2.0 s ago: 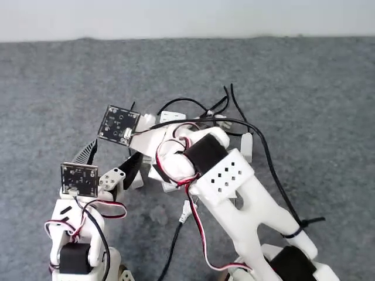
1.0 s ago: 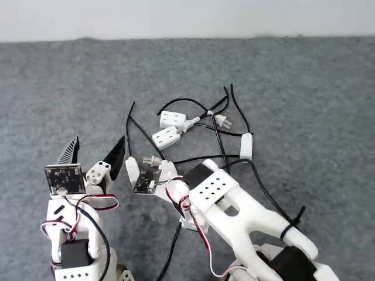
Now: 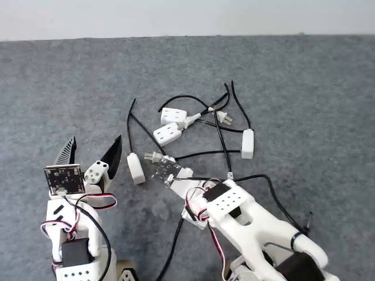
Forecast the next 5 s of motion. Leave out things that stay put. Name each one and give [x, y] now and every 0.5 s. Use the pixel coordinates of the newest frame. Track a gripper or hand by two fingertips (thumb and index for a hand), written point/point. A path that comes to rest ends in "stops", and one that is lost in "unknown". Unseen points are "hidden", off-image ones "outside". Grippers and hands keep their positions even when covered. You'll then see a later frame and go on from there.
white plug with black cord: [179, 227] [179, 227] [179, 227] [179, 227] [179, 227] [179, 227] [184, 173] [184, 167] [192, 165] [184, 163] [171, 172]
left gripper: [74, 136]/[121, 134] [83, 138]/[129, 139] [91, 138]/[136, 142] [91, 138]/[136, 142] [91, 138]/[136, 142] [91, 138]/[136, 142] [91, 138]/[136, 142] [103, 139]/[147, 148] [113, 141]/[157, 153] stops
right gripper: [190, 203]/[200, 191] [200, 207]/[211, 191] [219, 204]/[244, 186] [221, 205]/[247, 188] [224, 206]/[250, 190] [226, 207]/[254, 193] [226, 207]/[254, 193] [224, 209]/[252, 192] [223, 210]/[250, 192] stops
hand on the right: outside outside outside outside outside [161, 216]/[172, 198] [172, 166]/[176, 157] [178, 162]/[177, 155] [187, 167]/[177, 159] [176, 165]/[178, 157] [166, 175]/[165, 165]

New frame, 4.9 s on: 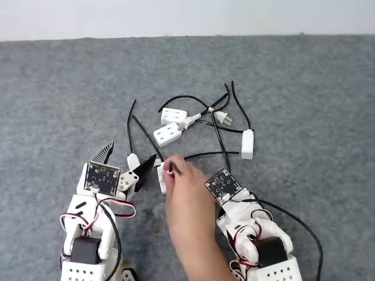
white plug with black cord: [172, 170] [166, 179] [166, 173] [297, 157] [293, 124] [256, 87] [218, 50] stops
white socket with black cord: [165, 168] [165, 169] [148, 177] [268, 170] [282, 134] [269, 92] [256, 49] stops
left gripper: [114, 141]/[157, 153] [114, 141]/[157, 153] [114, 140]/[158, 152] [114, 141]/[157, 152] [114, 141]/[157, 152] [114, 141]/[157, 152] [114, 140]/[156, 152] [115, 150]/[159, 157] [113, 154]/[158, 159] [112, 154]/[156, 159] [110, 153]/[154, 157]
right gripper: [221, 210]/[249, 192] [221, 210]/[249, 192] [223, 210]/[250, 194] [222, 211]/[249, 194] [221, 211]/[249, 194] [221, 211]/[249, 194] [221, 211]/[249, 194] [221, 211]/[249, 194] [224, 201]/[253, 184] [223, 191]/[252, 176] [219, 185]/[247, 174]
hand on the right: [166, 173]/[165, 164] [168, 181]/[165, 169] [157, 179]/[149, 171] [294, 170]/[290, 149] outside outside outside outside outside outside outside

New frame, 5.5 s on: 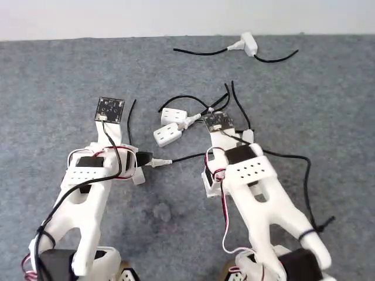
white plug with black cord: [226, 163] [224, 160] [223, 155] [221, 148] [221, 143] [223, 141] [224, 138] [223, 133] [225, 130] [226, 130] [228, 130]
right gripper: [214, 180]/[241, 173] [220, 178]/[243, 174] [223, 174]/[241, 173] [222, 167]/[236, 166] [223, 164]/[237, 162] [225, 162]/[239, 160] [227, 159]/[240, 157] [226, 154]/[239, 152] [226, 151]/[239, 149] [224, 151]/[237, 148] [228, 150]/[242, 148]

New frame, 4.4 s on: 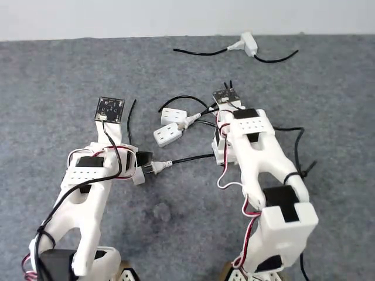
white plug with black cord: [226, 130] [228, 130] [230, 130] [227, 100] [194, 88] [158, 113] [144, 136] [150, 141] [164, 157] [185, 179] [185, 180]
left gripper: [109, 153]/[153, 155] [109, 153]/[153, 155] [109, 153]/[153, 155] [123, 154]/[165, 166] [133, 154]/[173, 174] [132, 152]/[172, 173] [134, 153]/[174, 173] [142, 156]/[184, 178] [133, 152]/[177, 171] [113, 145]/[159, 157] [114, 146]/[159, 158]
right gripper: [223, 151]/[236, 148] [227, 150]/[241, 148] [232, 150]/[246, 148] [229, 123]/[243, 119] [198, 119]/[214, 111] [165, 143]/[181, 133] [153, 164]/[167, 152] [156, 169]/[170, 157] [158, 172]/[171, 159] stops

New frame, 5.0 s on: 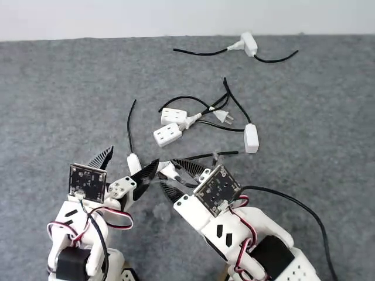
white plug with black cord: [185, 180] [190, 174] [183, 180] [183, 180] [182, 180] [181, 181] [182, 181] [181, 181] [180, 182] [180, 182] [176, 163]
left gripper: [114, 146]/[159, 158] [137, 154]/[175, 180] [138, 154]/[175, 183] [126, 151]/[167, 174] [128, 153]/[168, 177] [132, 156]/[171, 182] [122, 153]/[164, 172] [130, 154]/[169, 180] [121, 152]/[163, 171] [117, 149]/[162, 165] [104, 146]/[149, 156]
right gripper: [158, 173]/[171, 160] [166, 166]/[179, 155] [158, 187]/[169, 162] [158, 183]/[169, 162] [158, 180]/[169, 162] [157, 179]/[169, 163] [158, 181]/[169, 163] [157, 179]/[169, 164] [157, 179]/[169, 165] [157, 180]/[169, 165] [155, 165]/[166, 152]

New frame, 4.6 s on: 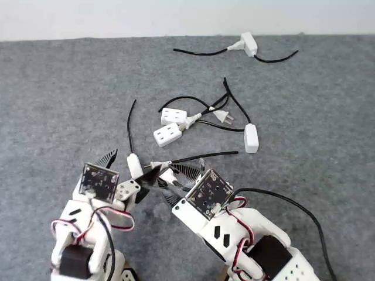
white plug with black cord: [180, 182] [175, 158] [170, 133] [164, 109] [170, 105] [182, 97] [189, 101] [159, 106] [145, 84] [129, 110] [130, 121]
left gripper: [117, 149]/[162, 164] [100, 145]/[145, 154] [83, 142]/[129, 144] [66, 139]/[112, 133] [66, 139]/[112, 133] [66, 139]/[112, 133] [66, 139]/[112, 133] [66, 139]/[112, 133] [83, 140]/[128, 140] [84, 136]/[129, 139] [83, 136]/[129, 139]
right gripper: [157, 180]/[169, 165] [154, 161]/[165, 148] [152, 142]/[162, 131] [149, 124]/[158, 114] [155, 121]/[164, 111] [163, 109]/[173, 101] [169, 115]/[179, 106] [146, 119]/[155, 111] [121, 104]/[135, 95] [109, 135]/[122, 125] [109, 147]/[123, 136]

